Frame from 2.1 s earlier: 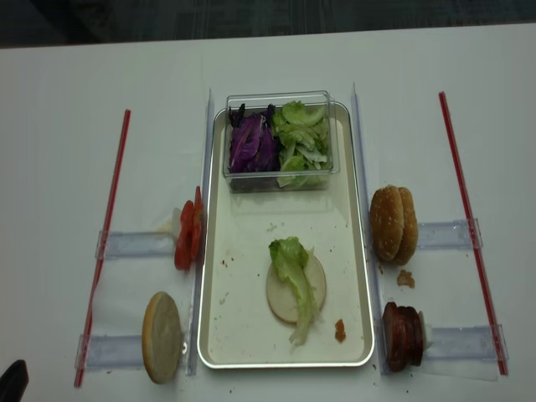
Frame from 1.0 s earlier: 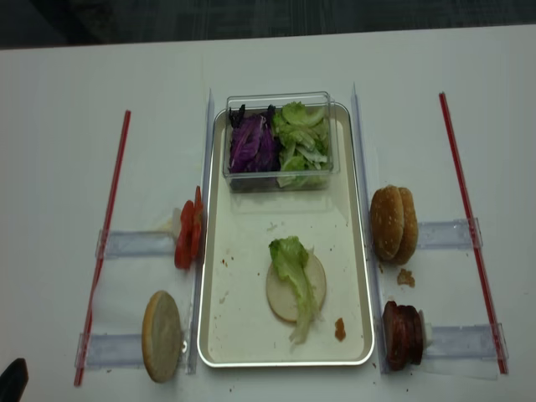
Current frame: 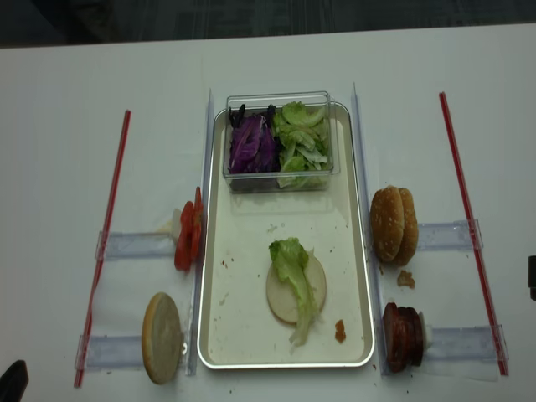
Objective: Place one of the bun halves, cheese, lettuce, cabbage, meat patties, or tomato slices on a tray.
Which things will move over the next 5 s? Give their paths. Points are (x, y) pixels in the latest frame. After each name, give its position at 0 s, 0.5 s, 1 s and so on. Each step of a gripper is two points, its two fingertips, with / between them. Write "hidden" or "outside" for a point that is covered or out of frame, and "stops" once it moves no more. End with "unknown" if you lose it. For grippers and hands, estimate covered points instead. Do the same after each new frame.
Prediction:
right gripper: outside outside (472, 317)/(513, 318) (411, 333)/(454, 332) (378, 337)/(421, 336) (369, 328)/(414, 327) (367, 328)/(412, 328) (364, 339)/(409, 339) (363, 342)/(406, 342) (373, 340)/(399, 340) (385, 338)/(394, 338)

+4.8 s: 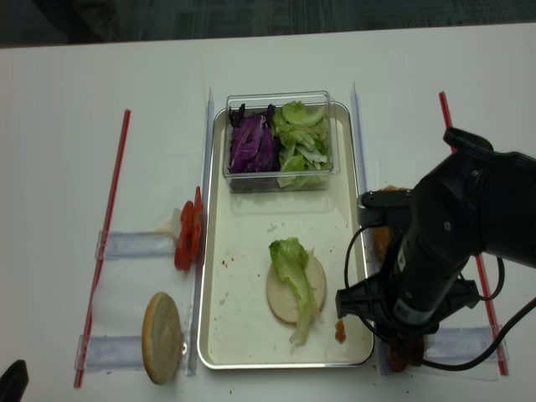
round reddish meat patty slice: (391, 336) (391, 336) (391, 336) (364, 322) (337, 309) (312, 295) (296, 279) (287, 271) (288, 273) stops
right gripper: (384, 338)/(394, 338) (386, 338)/(394, 338) (387, 337)/(394, 337) (362, 322)/(369, 324) (336, 307)/(343, 310) (313, 293)/(319, 297) (296, 281)/(303, 286) (288, 276)/(294, 280) (289, 278)/(295, 282) (290, 280)/(297, 284) (288, 277)/(304, 282)

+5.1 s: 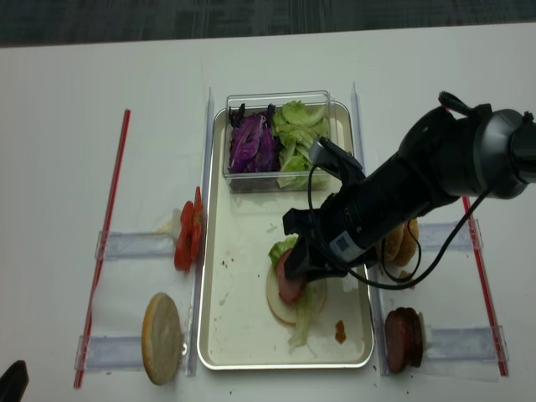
right gripper: (287, 276)/(306, 281) (287, 272)/(312, 277) (298, 259)/(325, 261) (313, 211)/(342, 210) (342, 158)/(373, 154) (375, 145)/(406, 141) (428, 127)/(460, 126) outside outside outside outside

